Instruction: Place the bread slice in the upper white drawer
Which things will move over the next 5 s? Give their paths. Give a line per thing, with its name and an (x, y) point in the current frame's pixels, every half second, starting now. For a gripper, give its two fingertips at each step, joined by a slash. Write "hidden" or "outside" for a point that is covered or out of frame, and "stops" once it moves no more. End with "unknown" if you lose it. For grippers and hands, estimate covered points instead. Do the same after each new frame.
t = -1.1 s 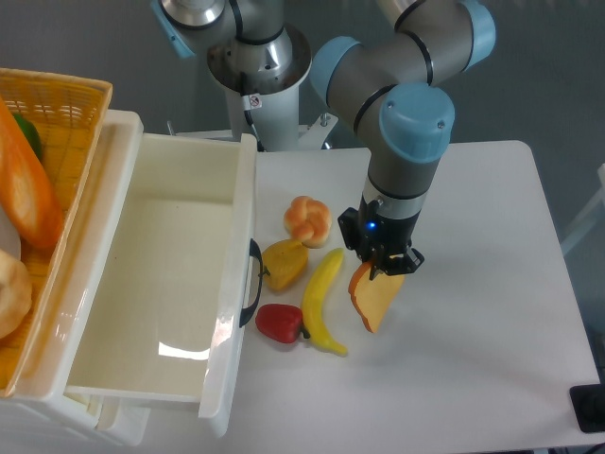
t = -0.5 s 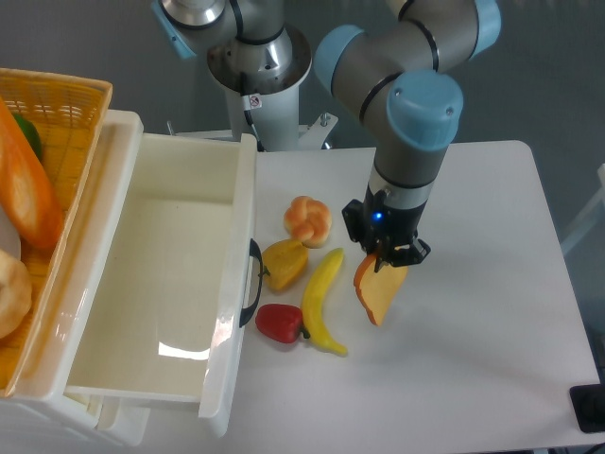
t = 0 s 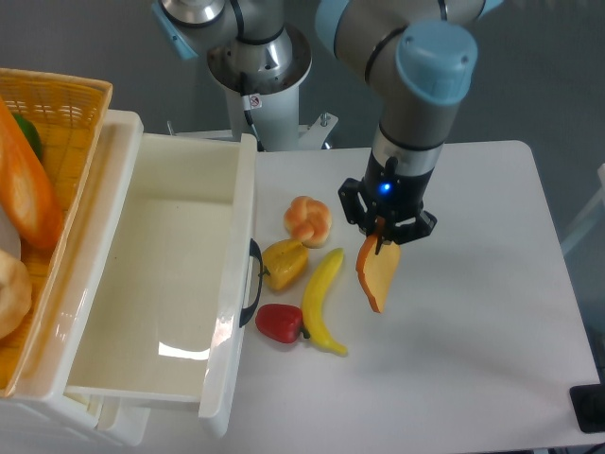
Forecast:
bread slice: (378, 267) (359, 241) (297, 222) (218, 220) (182, 221) (171, 229) (182, 251) (191, 272) stops
gripper: (377, 246)/(377, 246) (358, 220)/(358, 220) (299, 192)/(299, 192) (210, 194)/(210, 194) (170, 193)/(170, 193) (167, 203)/(167, 203) (185, 218)/(164, 209) (204, 219)/(145, 193) (249, 206)/(182, 183) (327, 200)/(260, 184) (387, 235)/(326, 223)

